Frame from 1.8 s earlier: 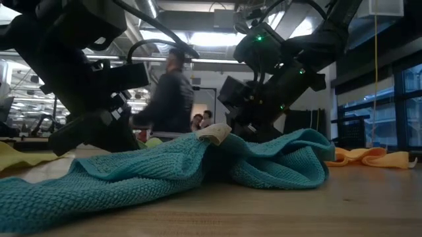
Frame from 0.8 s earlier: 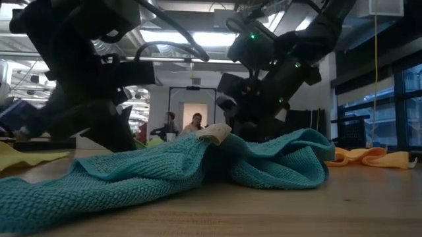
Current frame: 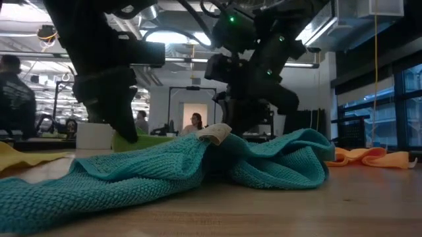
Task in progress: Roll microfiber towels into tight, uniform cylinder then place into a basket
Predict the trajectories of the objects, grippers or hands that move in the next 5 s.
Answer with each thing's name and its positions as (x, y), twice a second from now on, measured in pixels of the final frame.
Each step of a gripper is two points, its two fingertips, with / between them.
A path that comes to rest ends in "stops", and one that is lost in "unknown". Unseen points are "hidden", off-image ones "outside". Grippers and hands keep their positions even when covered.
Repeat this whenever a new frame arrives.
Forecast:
robot's left gripper: (134, 141)/(134, 141) (136, 139)/(136, 139) (138, 143)/(138, 143) (133, 145)/(133, 145) (129, 151)/(129, 151) (127, 153)/(127, 153) (126, 157)/(126, 157) stops
robot's right gripper: (219, 146)/(219, 146) (213, 139)/(213, 139) (211, 138)/(211, 137) (205, 135)/(205, 135) (206, 135)/(206, 135) (202, 147)/(202, 147) (203, 148)/(203, 147) (203, 148)/(203, 148) (202, 148)/(202, 148) (205, 148)/(205, 146) (205, 148)/(205, 146)

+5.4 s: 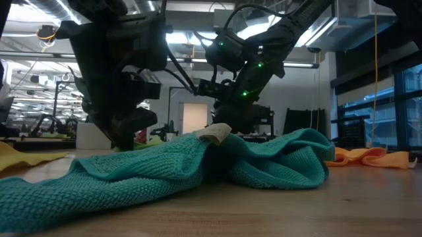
robot's left gripper: (126, 155)/(128, 157) (124, 148)/(127, 151) (120, 135)/(123, 138) (131, 129)/(134, 132) (135, 146)/(138, 150) (133, 151)/(136, 155) (132, 153)/(135, 156) (132, 153)/(135, 156) (132, 153)/(134, 156) (132, 153)/(135, 156) (129, 155)/(132, 158)
robot's right gripper: (205, 148)/(205, 146) (205, 148)/(205, 146) (204, 148)/(205, 145) (204, 147)/(204, 145) (204, 147)/(204, 145) (205, 148)/(205, 146) (204, 148)/(205, 146) (202, 145)/(203, 142) (207, 136)/(208, 133) (210, 132)/(211, 129) (213, 133)/(213, 130)

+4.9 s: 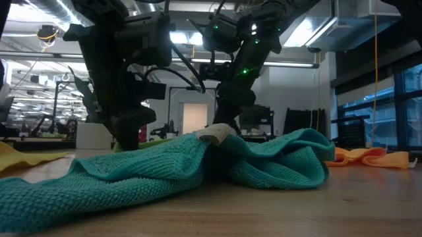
robot's left gripper: (130, 155)/(133, 158) (127, 157)/(129, 160) (126, 158)/(128, 161) (126, 158)/(128, 161) (126, 158)/(128, 161) (126, 158)/(128, 161) (126, 158)/(128, 161) (127, 158)/(129, 161) (127, 158)/(129, 161) (127, 156)/(128, 159) (124, 133)/(123, 136)
robot's right gripper: (213, 132)/(213, 130) (215, 133)/(215, 131) (215, 133)/(215, 131) (212, 132)/(208, 130) (206, 145)/(199, 140) (201, 147)/(197, 141) (199, 150)/(194, 144) (194, 160)/(191, 152) (195, 159)/(193, 154) (194, 159)/(194, 158) (196, 158)/(196, 158)

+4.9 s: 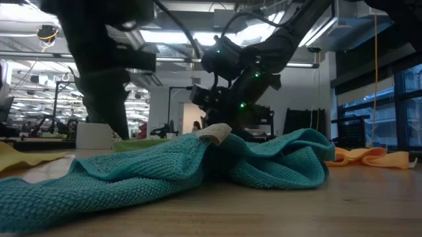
green microfiber towel: (181, 147) (181, 147) (181, 147) (181, 147) (181, 147) (181, 147) (184, 144) (188, 142) (194, 141) (199, 140) (202, 140)
robot's left gripper: (125, 136)/(125, 138) (117, 145)/(114, 149) (124, 146)/(122, 151) (122, 153)/(120, 158) (120, 158)/(119, 159) (116, 156)/(116, 156) (134, 139)/(134, 139) (134, 144)/(134, 144) (143, 142)/(143, 142) (157, 135)/(157, 135) (163, 133)/(163, 133)
robot's right gripper: (196, 158)/(196, 158) (196, 157)/(196, 157) (195, 157)/(195, 157) (196, 156)/(196, 155) (194, 153)/(194, 153) (205, 159)/(205, 159) (215, 145)/(215, 145) (218, 137)/(218, 137) (216, 136)/(216, 136) (220, 134)/(220, 135) (224, 144)/(224, 144)

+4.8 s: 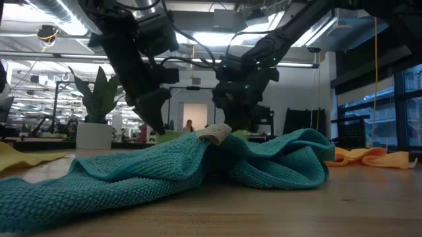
robot's left gripper: (162, 133)/(162, 133) (167, 133)/(167, 133) (175, 123)/(175, 123) (176, 139)/(176, 139) (174, 151)/(174, 151) (174, 152)/(174, 152) (174, 153)/(174, 153) (174, 153)/(174, 153) (174, 153)/(174, 153) (174, 152)/(174, 152) (173, 147)/(174, 150)
robot's right gripper: (222, 141)/(222, 141) (226, 145)/(226, 145) (226, 145)/(227, 146) (227, 147)/(227, 147) (228, 147)/(229, 147) (226, 146)/(229, 147) (226, 131)/(230, 131) (220, 131)/(221, 130) (221, 147)/(222, 145) (218, 154)/(220, 152) (217, 153)/(219, 151)

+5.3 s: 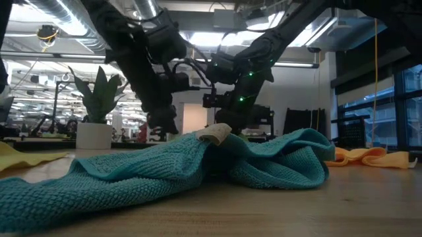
green microfiber towel: (204, 142) (198, 142) (177, 142) (169, 143) stops
robot's left gripper: (174, 130)/(175, 133) (158, 103)/(158, 105) (135, 98)/(135, 99) (99, 91)/(97, 90) (92, 82)/(89, 81) (95, 81)/(92, 80) (97, 80)/(95, 79) stops
robot's right gripper: (217, 154)/(218, 152) (210, 154)/(211, 153) (185, 158)/(185, 155) (179, 159)/(178, 155) (178, 149)/(177, 145) (189, 134)/(187, 131) (211, 158)/(205, 152) (209, 158)/(203, 150) (201, 152)/(196, 144) (197, 151)/(192, 143) (194, 162)/(190, 153)

